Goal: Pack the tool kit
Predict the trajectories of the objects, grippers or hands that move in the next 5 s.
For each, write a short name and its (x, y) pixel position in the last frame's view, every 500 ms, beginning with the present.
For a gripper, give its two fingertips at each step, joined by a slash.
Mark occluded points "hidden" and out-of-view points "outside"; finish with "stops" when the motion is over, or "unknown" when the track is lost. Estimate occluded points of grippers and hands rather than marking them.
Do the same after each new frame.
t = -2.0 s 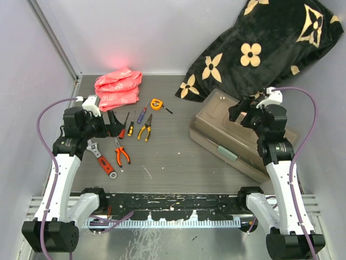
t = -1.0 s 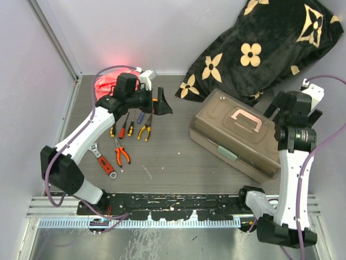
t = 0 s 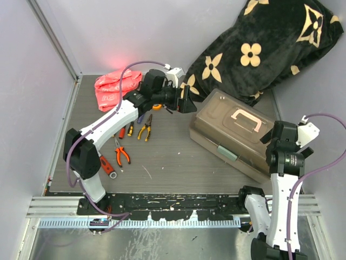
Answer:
translucent brown toolbox: (242, 135) (232, 127) (224, 125) (219, 123) (214, 122) (210, 121) (210, 121) (210, 121) (210, 122) (209, 124) (207, 127)
robot's left gripper: (184, 105)/(197, 109) (181, 104)/(195, 110) (178, 101)/(192, 106) (168, 95)/(183, 99) (166, 97)/(181, 101) (165, 103)/(180, 107) (157, 100)/(173, 105) (149, 110)/(165, 115) (144, 113)/(160, 118) (144, 114)/(160, 119) (145, 123)/(160, 126)
robot's right gripper: (271, 140)/(289, 157) (264, 128)/(280, 144) (251, 133)/(267, 148) (239, 136)/(255, 149) (229, 141)/(245, 150) (217, 146)/(229, 152) (228, 124)/(245, 124) (224, 111)/(241, 112) (219, 109)/(236, 106) (220, 109)/(233, 108) (221, 118)/(232, 119)

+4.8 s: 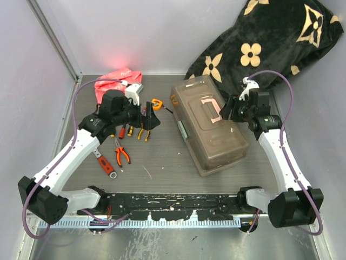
robot's left gripper: (143, 116)/(159, 121) (144, 134)/(159, 136) (146, 127)/(160, 129) (145, 127)/(159, 128) (153, 126)/(165, 124) (166, 132)/(174, 125) (175, 137)/(181, 130) (179, 136)/(182, 129) (184, 139)/(186, 133) stops
robot's right gripper: (221, 113)/(233, 115) (220, 122)/(232, 125) (201, 108)/(218, 106) (191, 110)/(208, 107) (195, 116)/(212, 111) (199, 116)/(215, 113) (201, 117)/(216, 114) (202, 118)/(217, 115) (204, 118)/(220, 115) stops

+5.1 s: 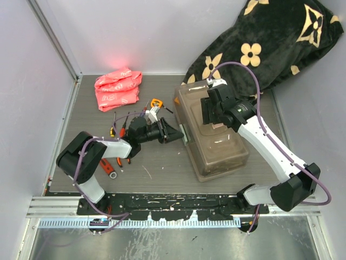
robot's left gripper: (182, 136)/(183, 135) (179, 141)/(186, 135) (183, 139)/(186, 132) (186, 136)/(188, 129) (188, 136)/(189, 130) (187, 136)/(189, 130) (187, 135)/(189, 131) (190, 137)/(192, 130) (191, 136)/(192, 129) (192, 139)/(193, 133) (192, 138)/(193, 133)

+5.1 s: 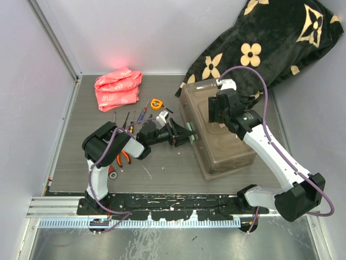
robot's left gripper: (191, 138)/(193, 133) (188, 138)/(192, 133) (188, 137)/(191, 131) (182, 134)/(185, 125) (176, 132)/(179, 123) (183, 133)/(187, 124) (185, 137)/(190, 128) (187, 134)/(190, 124) (187, 133)/(188, 122) (162, 124)/(163, 115) (173, 114)/(179, 109)
robot's right gripper: (212, 116)/(227, 115) (212, 116)/(227, 115) (212, 116)/(227, 115) (212, 116)/(227, 115) (211, 115)/(226, 114) (211, 114)/(226, 113) (211, 114)/(226, 113) (211, 114)/(226, 113) (211, 114)/(226, 113) (212, 115)/(228, 114) (235, 101)/(255, 104)

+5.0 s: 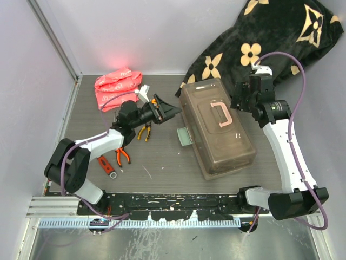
translucent brown toolbox: (217, 129) (213, 130) (208, 131) (202, 131) (201, 131) (201, 131) (201, 131) (201, 131) (202, 132) (205, 132) (207, 130)
robot's left gripper: (175, 114)/(180, 109) (182, 117)/(190, 111) (183, 110)/(191, 105) (181, 112)/(189, 108) (179, 113)/(188, 110) (179, 115)/(188, 112) (171, 110)/(180, 105) (166, 115)/(176, 108) (174, 116)/(184, 109) (178, 115)/(188, 110) (187, 114)/(196, 110)
robot's right gripper: (236, 102)/(257, 105) (251, 117)/(272, 121) (232, 136)/(249, 139) (229, 136)/(246, 140) (232, 142)/(240, 146) (225, 143)/(233, 147) (225, 143)/(233, 147) (225, 144)/(233, 148) (226, 145)/(234, 149) stops

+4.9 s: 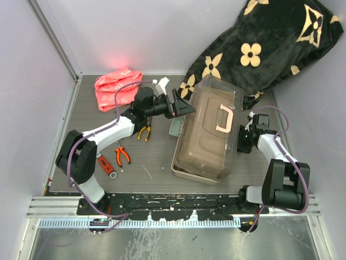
robot's left gripper: (187, 114)/(195, 110) (188, 114)/(196, 110) (180, 109)/(190, 106) (169, 112)/(181, 107) (177, 114)/(189, 111) (188, 113)/(200, 112) (195, 114)/(205, 114) (200, 118)/(209, 117) (201, 119)/(210, 117) (210, 114)/(218, 113) (219, 110)/(227, 109)
robot's right gripper: (228, 146)/(236, 149) (231, 138)/(241, 142) (229, 145)/(239, 150) (229, 145)/(239, 150) (229, 146)/(239, 150) (230, 147)/(240, 151) (230, 147)/(240, 152) (231, 146)/(242, 152) (249, 137)/(265, 146) (253, 117)/(271, 125) (248, 115)/(267, 121)

